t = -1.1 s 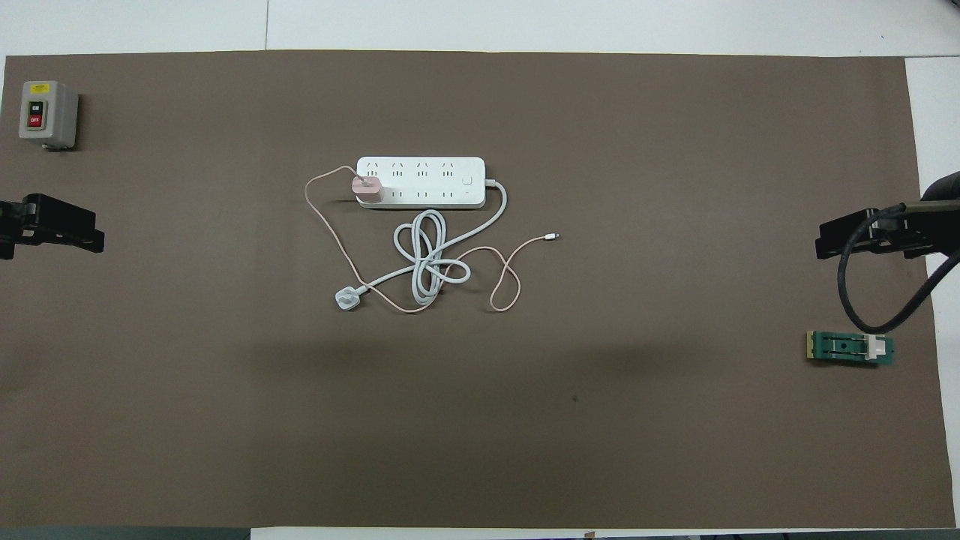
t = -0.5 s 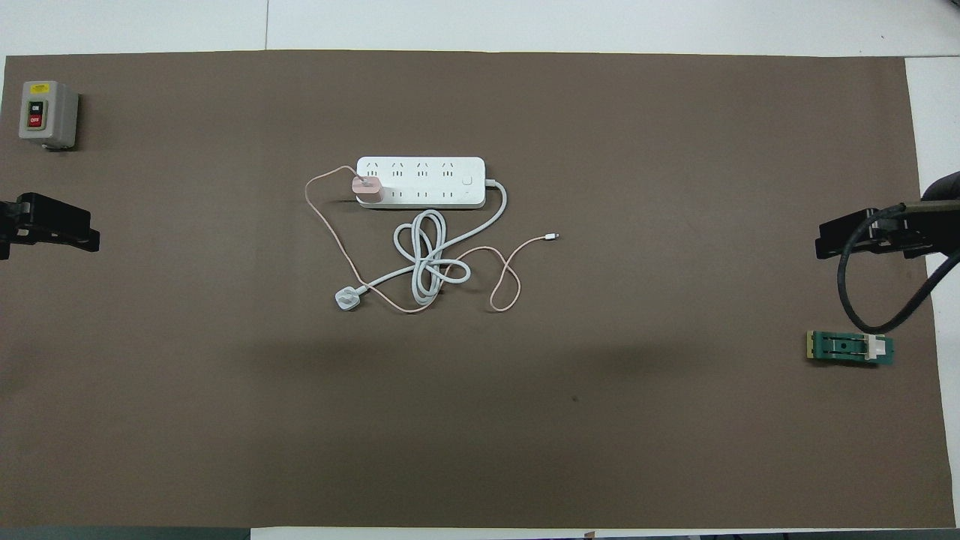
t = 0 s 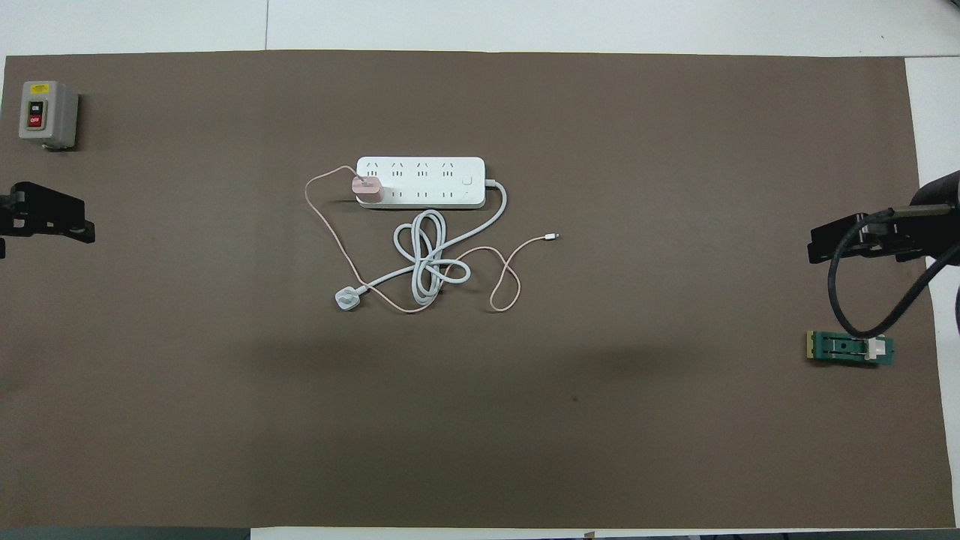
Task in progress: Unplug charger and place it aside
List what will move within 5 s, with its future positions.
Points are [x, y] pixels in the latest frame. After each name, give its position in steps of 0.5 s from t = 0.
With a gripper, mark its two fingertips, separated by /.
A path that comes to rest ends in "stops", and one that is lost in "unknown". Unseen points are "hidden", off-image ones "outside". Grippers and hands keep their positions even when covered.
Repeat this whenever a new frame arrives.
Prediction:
pink charger with cable: [366, 187] [366, 187] [366, 187] [366, 187] [366, 187] [366, 187] [366, 187] [366, 187] [366, 187] [366, 187] [343, 175]
robot's left gripper: [84, 233]/[0, 249] [121, 179]/[63, 238] [262, 143]/[244, 205] [340, 145]/[333, 198] [355, 148]/[351, 197] [369, 163]/[363, 209] [366, 182]/[365, 198] [366, 182]/[365, 198] [366, 182]/[365, 198] [366, 182]/[364, 198] [345, 168]/[344, 185]
robot's right gripper: [896, 251]/[815, 253] [765, 259]/[697, 237] [594, 254]/[556, 204] [478, 216]/[466, 159] [453, 208]/[449, 157] [454, 214]/[447, 166] [459, 202]/[449, 153] stops

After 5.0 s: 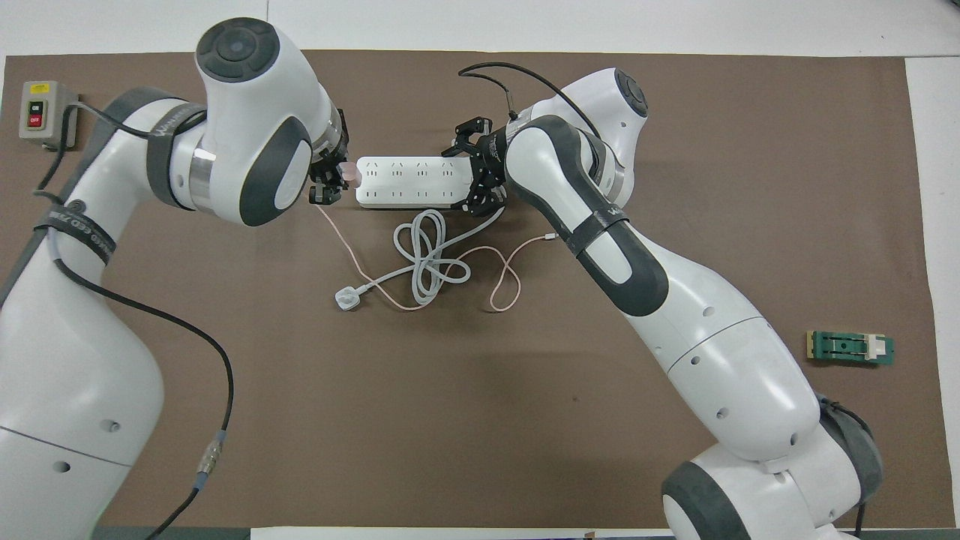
pink charger with cable: [343, 175] [217, 169] [79, 220] [108, 265] [151, 309] stops
robot's left gripper: [345, 168]/[344, 185] [223, 161]/[217, 180] [95, 211]/[80, 226] [114, 240]/[96, 253] [112, 209]/[57, 248] [98, 203]/[28, 232] [58, 231]/outside [50, 246]/outside [119, 259]/[42, 263] [115, 235]/[36, 238] [115, 234]/[35, 238]
robot's right gripper: [454, 205]/[445, 158] [453, 205]/[445, 158] [449, 205]/[440, 156] [479, 175]/[469, 119] [583, 158]/[558, 96] [761, 152]/[700, 121] [869, 146]/[790, 147] [925, 232]/[841, 237] stops

